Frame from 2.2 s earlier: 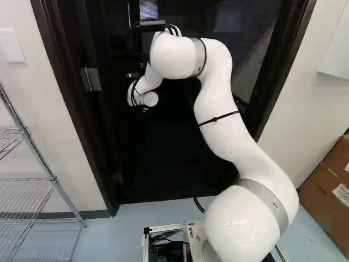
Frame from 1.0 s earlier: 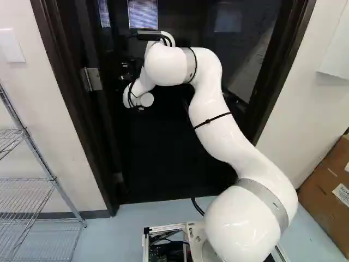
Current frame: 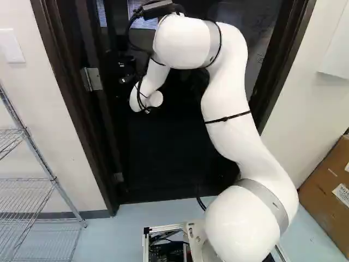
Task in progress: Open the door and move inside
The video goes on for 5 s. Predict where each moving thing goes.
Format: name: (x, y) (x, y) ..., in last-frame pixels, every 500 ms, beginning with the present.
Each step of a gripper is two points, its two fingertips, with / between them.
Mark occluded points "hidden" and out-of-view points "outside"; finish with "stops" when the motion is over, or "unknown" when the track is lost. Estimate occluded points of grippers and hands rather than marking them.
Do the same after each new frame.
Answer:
robot's right gripper: (117, 96)/(134, 89) (121, 97)/(138, 90) (126, 98)/(143, 91) (130, 101)/(148, 93) (135, 104)/(154, 96) (142, 106)/(161, 98) (147, 106)/(168, 100) (153, 105)/(174, 101) stops

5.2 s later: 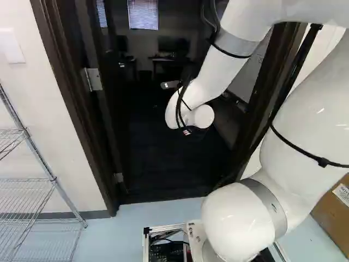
dark door with window: (111, 85) (110, 86) (108, 88) (105, 91) (102, 96) (97, 102) (90, 108) (81, 116) (71, 123) (65, 128) (58, 133)

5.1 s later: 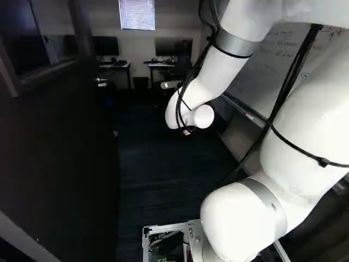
dark door with window: (57, 134) (52, 140) (48, 145) (44, 152) (40, 160) (37, 173) (34, 195) (32, 226) (17, 244) hidden hidden

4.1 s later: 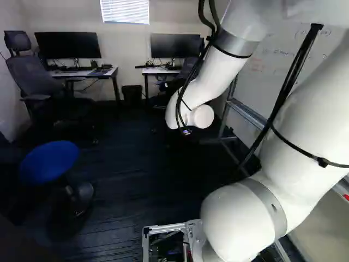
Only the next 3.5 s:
robot's right gripper: (156, 106)/(177, 102) (156, 106)/(177, 102) (156, 105)/(177, 101) (158, 106)/(179, 102) (165, 109)/(187, 106) (175, 115)/(198, 113) (180, 118)/(203, 117) (181, 119)/(204, 118)

